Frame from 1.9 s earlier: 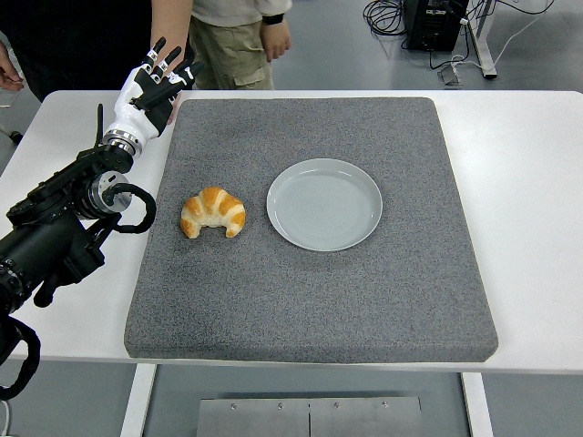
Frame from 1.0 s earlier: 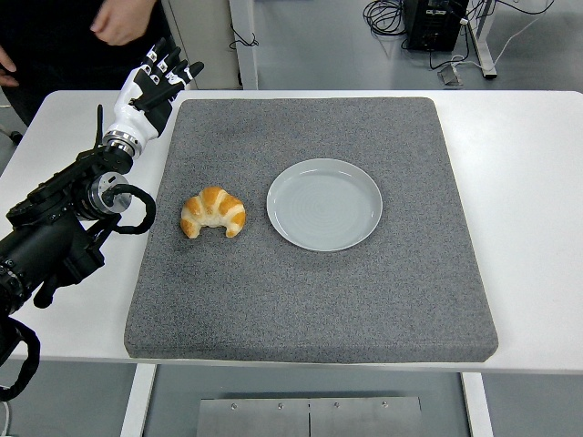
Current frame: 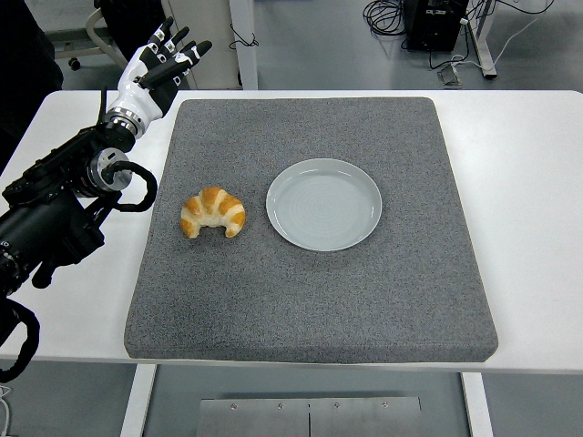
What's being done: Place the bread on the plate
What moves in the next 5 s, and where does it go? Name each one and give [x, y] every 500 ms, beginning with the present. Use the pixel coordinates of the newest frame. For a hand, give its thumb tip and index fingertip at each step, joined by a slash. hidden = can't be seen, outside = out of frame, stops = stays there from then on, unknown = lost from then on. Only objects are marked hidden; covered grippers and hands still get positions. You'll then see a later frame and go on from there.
golden croissant: [213, 210] [213, 210] [213, 210] [213, 210] [213, 210] [213, 210] [215, 210] [216, 208] [213, 203] [213, 197] [206, 150]
white and black robot hand: [210, 44]/[171, 19] [231, 77]/[199, 26] [237, 140]/[235, 60] [209, 200]/[231, 120] [216, 232]/[240, 156] [214, 240]/[236, 164] [227, 229]/[240, 154] [229, 227]/[247, 162] [229, 219]/[243, 189] [228, 212]/[243, 185] [221, 165]/[237, 137]

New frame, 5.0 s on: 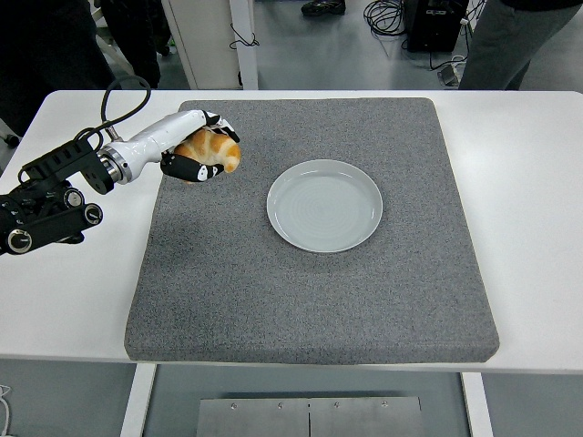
golden croissant: [208, 153] [198, 118] [231, 105] [305, 118] [334, 146] [327, 178] [320, 194] [320, 199] [321, 200] [321, 198] [320, 194]
white and black robot hand: [222, 168]/[239, 140] [214, 135]/[231, 106] [246, 123]/[264, 94] [316, 135]/[337, 109] [344, 163]/[366, 139] [335, 194]/[358, 172] [328, 210]/[349, 188] [329, 216]/[349, 193] [330, 216]/[352, 190] [330, 215]/[355, 179] [331, 207]/[360, 141]

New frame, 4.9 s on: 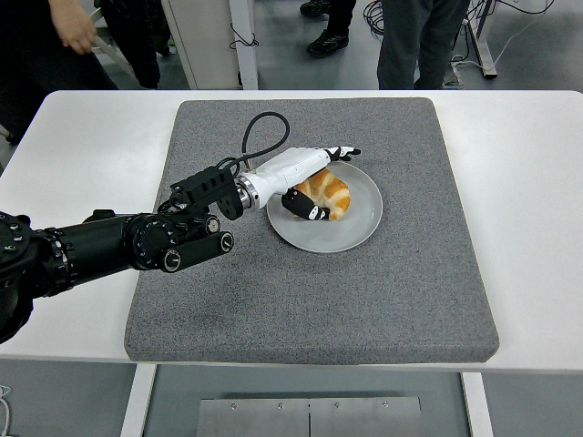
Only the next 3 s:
white and black robot hand: [329, 214]/[360, 152] [342, 170]/[357, 88] [313, 94]/[298, 21] [261, 60]/[227, 10] [218, 66]/[169, 24] [204, 76]/[157, 44] [195, 74]/[146, 40]
human hand (person in black) on the left: [95, 38]/[89, 51] [92, 30]/[85, 44] [81, 36]/[75, 50] [108, 28]/[102, 45] [96, 36]/[88, 51] [108, 27]/[102, 42] outside

